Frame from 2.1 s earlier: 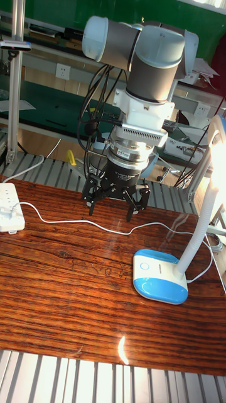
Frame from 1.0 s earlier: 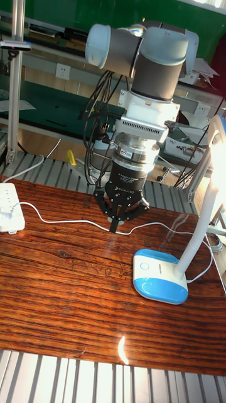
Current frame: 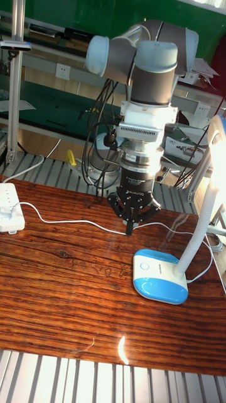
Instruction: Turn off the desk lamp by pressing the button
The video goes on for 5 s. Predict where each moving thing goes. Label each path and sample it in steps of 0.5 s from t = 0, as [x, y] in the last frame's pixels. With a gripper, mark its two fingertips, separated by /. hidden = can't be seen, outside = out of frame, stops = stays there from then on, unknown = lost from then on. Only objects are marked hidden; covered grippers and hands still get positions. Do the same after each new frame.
black two-finger gripper: [127, 234]/[130, 234] [130, 237]/[133, 237] [134, 238]/[137, 239] [138, 237]/[141, 237] [141, 239]/[144, 240] [146, 246]/[149, 246] [147, 252]/[149, 252] [148, 257]/[151, 257] [148, 261]/[151, 262] [147, 264]/[150, 264] [147, 265]/[150, 266]

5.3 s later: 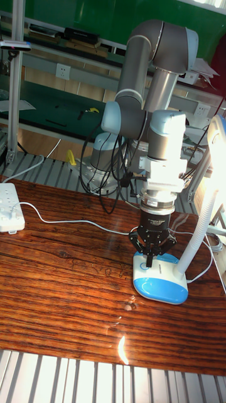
black two-finger gripper: [148, 266]/[150, 267] [148, 267]/[150, 267] [147, 267]/[150, 267] [144, 265]/[147, 265] [145, 266]/[147, 266] [144, 267]/[147, 267] [144, 268]/[147, 268] [144, 268]/[147, 268] [139, 264]/[142, 265] [134, 260]/[136, 260] [129, 256]/[132, 257]

